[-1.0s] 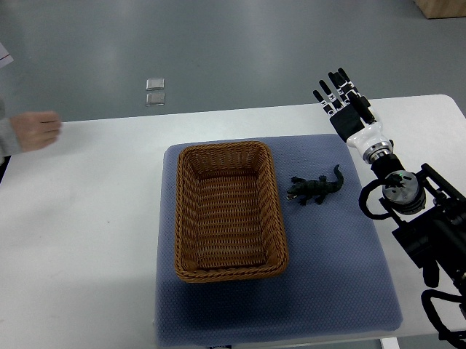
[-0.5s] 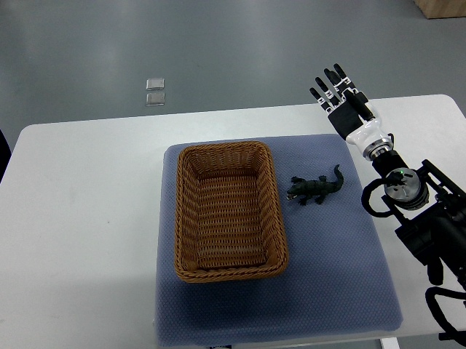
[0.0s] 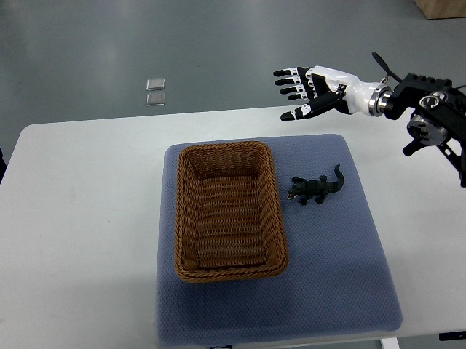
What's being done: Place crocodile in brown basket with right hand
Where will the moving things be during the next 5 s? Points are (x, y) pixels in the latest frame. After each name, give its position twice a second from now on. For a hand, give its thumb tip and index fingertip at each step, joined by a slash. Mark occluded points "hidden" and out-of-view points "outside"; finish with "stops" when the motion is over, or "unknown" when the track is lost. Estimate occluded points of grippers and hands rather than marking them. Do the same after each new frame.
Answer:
dark toy crocodile: (315, 188) (315, 188) (315, 188) (315, 188) (315, 188) (315, 188) (316, 183) (310, 162) (267, 158) (228, 163) (222, 186)
right robot hand: (282, 117)/(275, 73) (305, 160)/(268, 122) (312, 177)/(278, 140) (313, 185)/(285, 145) (320, 194)/(293, 156) (321, 199)/(297, 167) (324, 191)/(305, 175) (320, 170)/(303, 155) (279, 165)/(260, 149) (243, 171)/(222, 154) (234, 179)/(214, 157)

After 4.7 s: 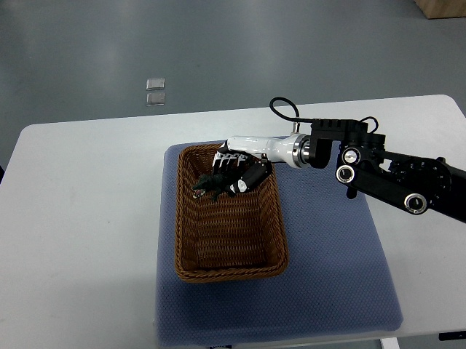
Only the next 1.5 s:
dark toy crocodile: (221, 182) (222, 190) (224, 197) (226, 205)
right robot hand: (234, 189)/(213, 172) (233, 173)/(215, 147) (232, 157)/(216, 121) (230, 140)/(217, 95)

